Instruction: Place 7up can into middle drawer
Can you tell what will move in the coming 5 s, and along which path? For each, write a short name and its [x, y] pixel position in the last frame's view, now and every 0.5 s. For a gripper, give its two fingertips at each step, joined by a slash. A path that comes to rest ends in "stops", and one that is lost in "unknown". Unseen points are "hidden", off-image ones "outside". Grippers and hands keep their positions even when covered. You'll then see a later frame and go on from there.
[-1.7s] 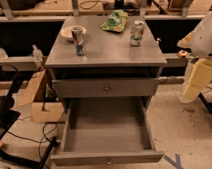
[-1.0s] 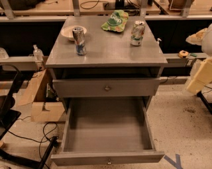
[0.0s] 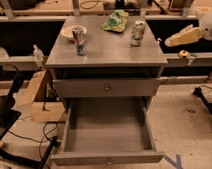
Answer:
white and green 7up can: [138, 33] [138, 33] [138, 33] [138, 33] [137, 33] [137, 33] [137, 33] [136, 33] [135, 32] [134, 31] [138, 29]
robot gripper with yellow fingers: [167, 43]/[194, 9] [160, 39]/[188, 9] [153, 36]/[182, 8] [145, 33]/[174, 7] [138, 30]/[165, 7] [132, 28]/[158, 8] [127, 28]/[149, 14] [125, 28]/[141, 19] [125, 27]/[138, 19] [125, 25]/[135, 18] [129, 23]/[138, 15]

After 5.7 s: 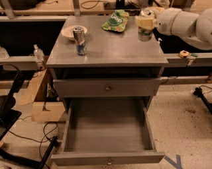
white and green 7up can: [146, 25] [144, 42] [142, 58] [138, 74] [122, 100] [115, 109] [111, 114] [106, 120] [100, 125] [98, 127] [97, 128]
robot gripper with yellow fingers: [136, 20]/[146, 9] [135, 37]/[144, 26] [133, 53]/[141, 43] [130, 69]/[137, 59] [114, 98]/[121, 87] [108, 106]/[113, 96] [104, 112]/[110, 103] [99, 119]/[104, 109] [94, 125]/[98, 115] [92, 127]/[97, 117] [91, 127]/[96, 117]

